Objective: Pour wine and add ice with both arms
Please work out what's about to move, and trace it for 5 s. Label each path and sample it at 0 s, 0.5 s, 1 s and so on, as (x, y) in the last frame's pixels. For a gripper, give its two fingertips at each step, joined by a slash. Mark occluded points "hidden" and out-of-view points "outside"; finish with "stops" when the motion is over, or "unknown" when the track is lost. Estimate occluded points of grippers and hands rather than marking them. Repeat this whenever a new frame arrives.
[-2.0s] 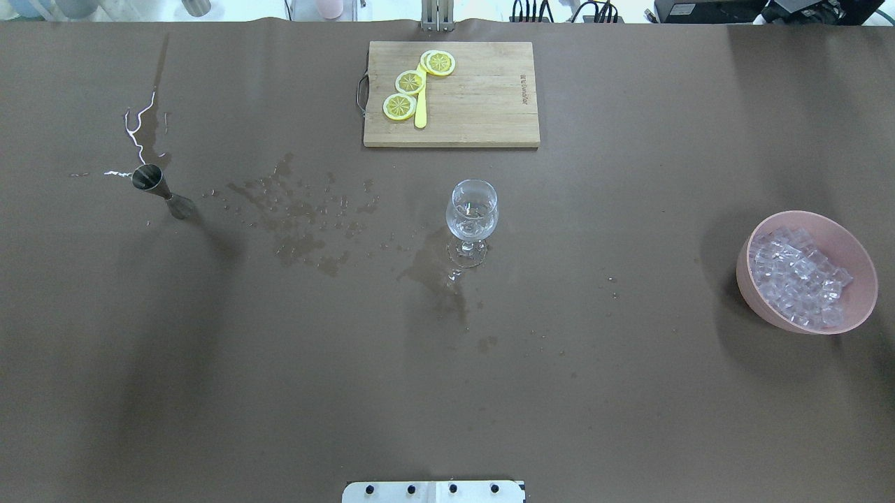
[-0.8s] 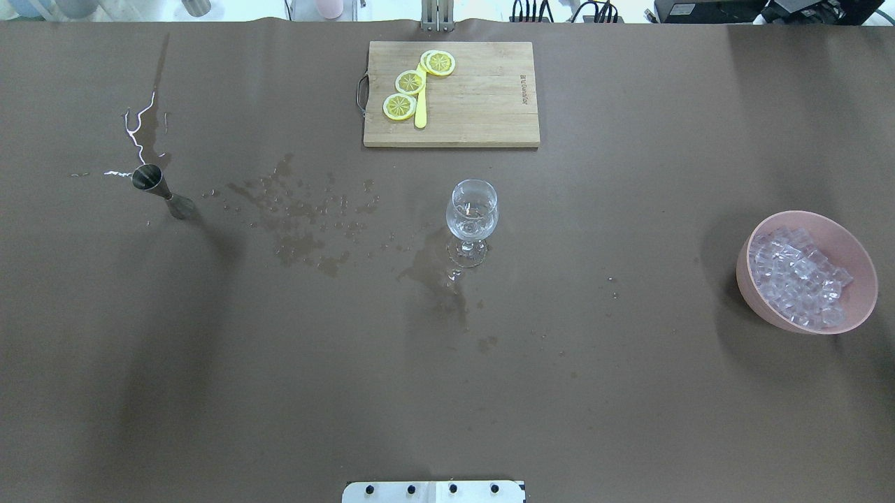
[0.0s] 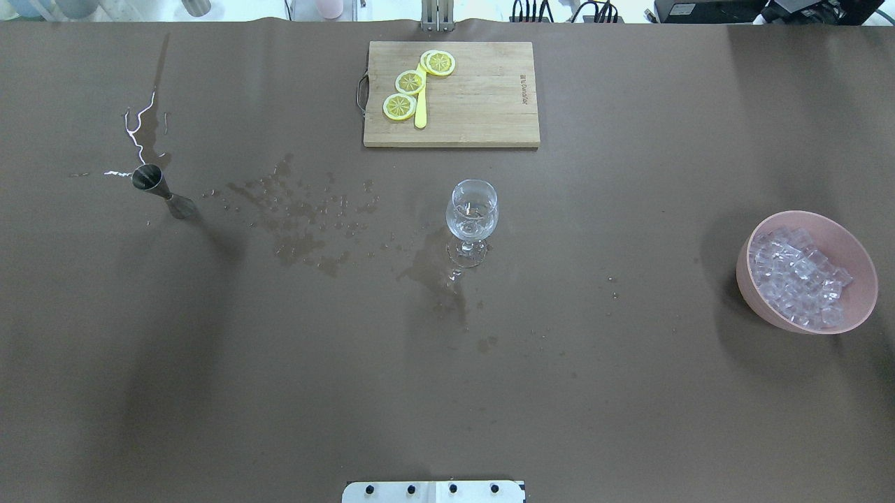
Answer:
robot's left gripper: outside outside outside outside outside outside/(24, 156) (41, 220)/(104, 206) (84, 244)/(145, 231) (126, 236)/(183, 225) (137, 234)/(193, 224) (139, 224)/(193, 213)

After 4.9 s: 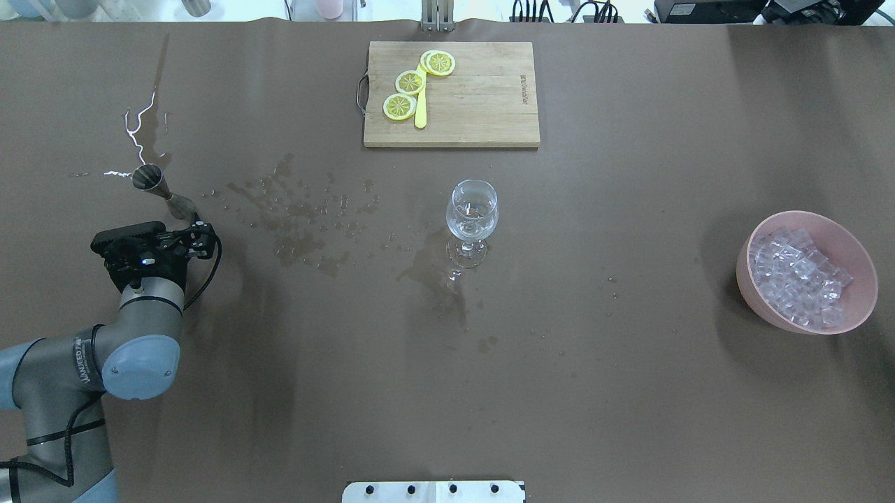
steel jigger: (164, 191) (164, 191) (164, 191) (164, 191) (165, 187) (160, 162) (190, 126) (279, 135) (365, 168) (416, 191) (438, 203)
robot's left gripper: (141, 227)/(195, 216) (143, 199)/(195, 186) (141, 191)/(193, 178) (142, 193)/(191, 180) (154, 185)/(181, 177) (161, 161)/(173, 157) (187, 122)/(200, 120) (292, 131)/(306, 130) (365, 174)/(379, 175) (418, 207)/(432, 210) (429, 220)/(443, 224)

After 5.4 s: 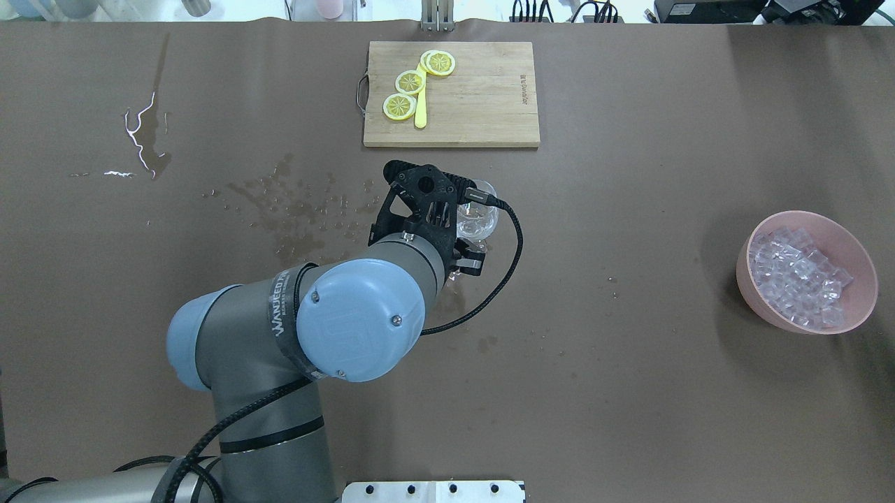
steel jigger: (447, 208) (457, 211) hidden hidden hidden hidden hidden hidden (330, 129) (281, 108) (195, 90)
robot's left gripper: (434, 232)/(447, 236) (450, 236)/(463, 240) (452, 233)/(466, 238) (439, 231)/(453, 236) (431, 229)/(445, 235) (448, 227)/(461, 234) (438, 223)/(451, 230) (437, 216)/(450, 224) (392, 170)/(407, 175) (295, 105)/(310, 107) (187, 81)/(202, 80)

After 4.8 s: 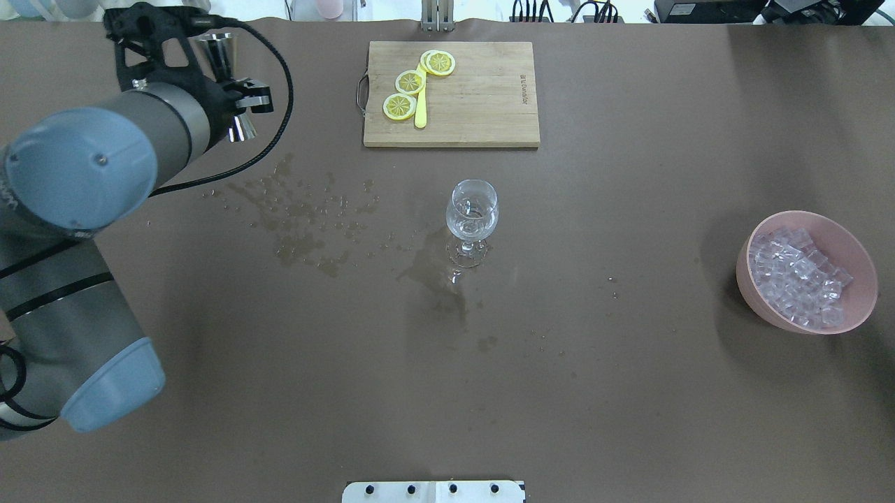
steel jigger: (228, 85) (161, 105) (171, 169) (171, 183) (172, 195) (175, 201) (182, 209) stops
robot's left gripper: (232, 86)/(246, 86) (163, 99)/(177, 96) (171, 162)/(183, 159) (166, 176)/(178, 173) (170, 185)/(181, 182) (172, 191)/(184, 188) (170, 193)/(186, 189) (151, 203)/(202, 188) (146, 227)/(199, 214) (155, 244)/(210, 233) (134, 238)/(198, 233)

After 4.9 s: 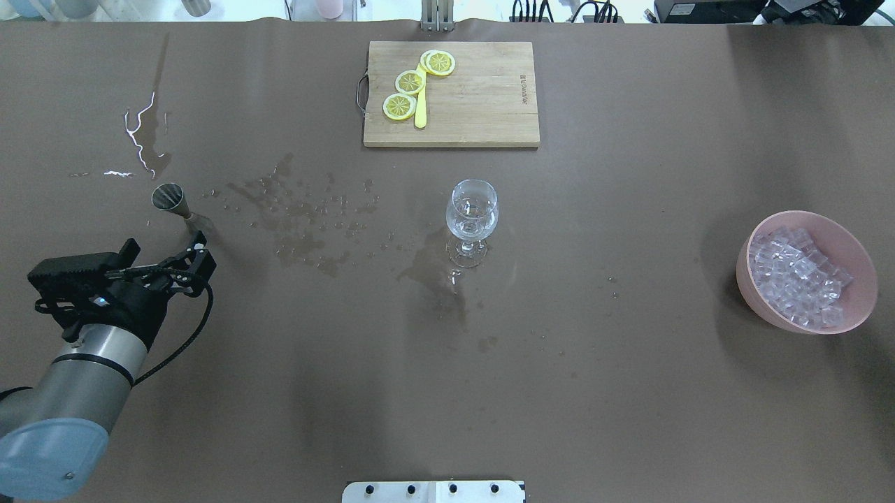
clear ice cube: (801, 272) (801, 272) (801, 272) (801, 272) (801, 272) (801, 272) (801, 272) (801, 272) (802, 269) (795, 227) (740, 175)
robot's left gripper: (138, 240)/(200, 234) (76, 195)/(148, 203) outside/(53, 186) outside outside outside outside outside outside outside outside
robot's right gripper: outside (893, 154)/outside (821, 189)/(876, 180) (799, 230)/(852, 215) (788, 259)/(838, 240) (795, 273)/(842, 251) (793, 274)/(831, 254) (790, 273)/(818, 258) (797, 269)/(808, 262) (800, 226)/(810, 220) (730, 165)/(742, 163)

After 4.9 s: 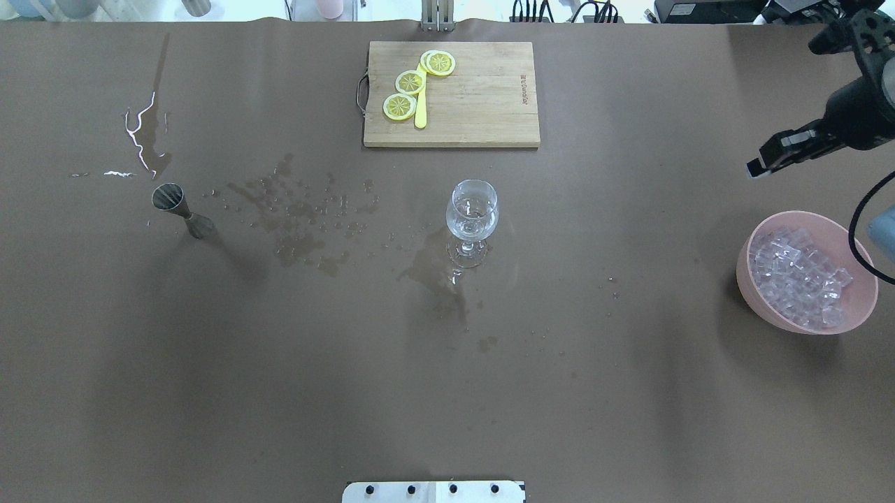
clear ice cube: (758, 173) (614, 184) (509, 192) (491, 195) (474, 197) (472, 202) (471, 219) stops
robot's right gripper: (747, 172)/(759, 169) (583, 162)/(597, 164) (495, 192)/(510, 194) (482, 201)/(497, 203) (472, 195)/(487, 197) (465, 191)/(495, 195) (475, 177)/(534, 183) (610, 154)/(664, 152) (768, 144)/(818, 137) (892, 165)/outside outside

